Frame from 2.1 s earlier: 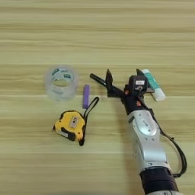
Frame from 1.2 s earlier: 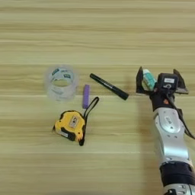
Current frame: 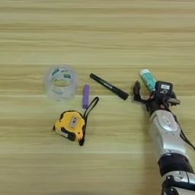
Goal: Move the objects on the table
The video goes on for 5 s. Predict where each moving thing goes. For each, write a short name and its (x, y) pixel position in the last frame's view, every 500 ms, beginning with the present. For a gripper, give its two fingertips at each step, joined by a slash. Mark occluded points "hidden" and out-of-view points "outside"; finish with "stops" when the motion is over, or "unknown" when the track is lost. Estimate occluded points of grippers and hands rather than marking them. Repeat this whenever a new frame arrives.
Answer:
green and white glue stick: (153, 85) (143, 85) (135, 85) (126, 85) (123, 85) (120, 86) stops
black marker: (110, 87) (110, 87) (110, 87) (106, 87) (105, 86) stops
robot gripper: (137, 81)/(167, 85) (135, 82)/(152, 83) (128, 81)/(140, 81) (118, 82)/(130, 80) (115, 82)/(127, 81) (114, 81)/(132, 79) (114, 74)/(139, 72) (112, 66)/(140, 63) (95, 83)/(122, 74) (71, 112)/(95, 94) (59, 125)/(81, 104)

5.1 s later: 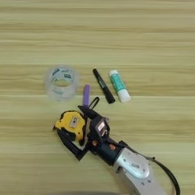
yellow tape measure: (71, 126) (71, 125) (71, 124) (73, 118) (94, 101) (134, 79) (158, 87) (153, 88) (147, 88) stops
robot gripper: (56, 128)/(78, 106) (57, 130)/(78, 109) (58, 130)/(77, 110) (61, 124)/(79, 106) (82, 103)/(102, 90) (121, 77)/(145, 72) (145, 82)/(169, 82) (138, 83)/(165, 83) (131, 85)/(161, 85) (116, 77)/(143, 73) (101, 69)/(126, 61)

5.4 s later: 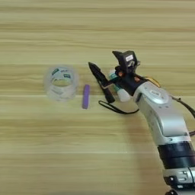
clear tape roll: (61, 83) (61, 83) (61, 83) (61, 83) (61, 84) (60, 85) (60, 87) (62, 86) (68, 85) (77, 76) (111, 65)
robot gripper: (89, 62)/(112, 51) (71, 67)/(92, 54) (61, 74)/(81, 61) (57, 76)/(75, 63) (57, 76)/(73, 66) (58, 75)/(70, 67) (60, 74)/(68, 69) (63, 73)/(71, 68) (69, 71)/(77, 66) (80, 63)/(88, 59) (116, 53)/(126, 51)

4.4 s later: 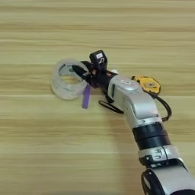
clear tape roll: (70, 79) (104, 65) (138, 66) (173, 66) (178, 75) (178, 80) (177, 80) (176, 80) stops
robot gripper: (72, 66)/(80, 62) (109, 53)/(118, 50) (147, 55)/(156, 53) (186, 58)/(193, 57) (190, 66)/(193, 66) (189, 71)/(193, 70) (185, 69)/(193, 69) (176, 64)/(193, 64) (166, 59)/(193, 59) (157, 62)/(190, 62) (148, 76)/(179, 77)

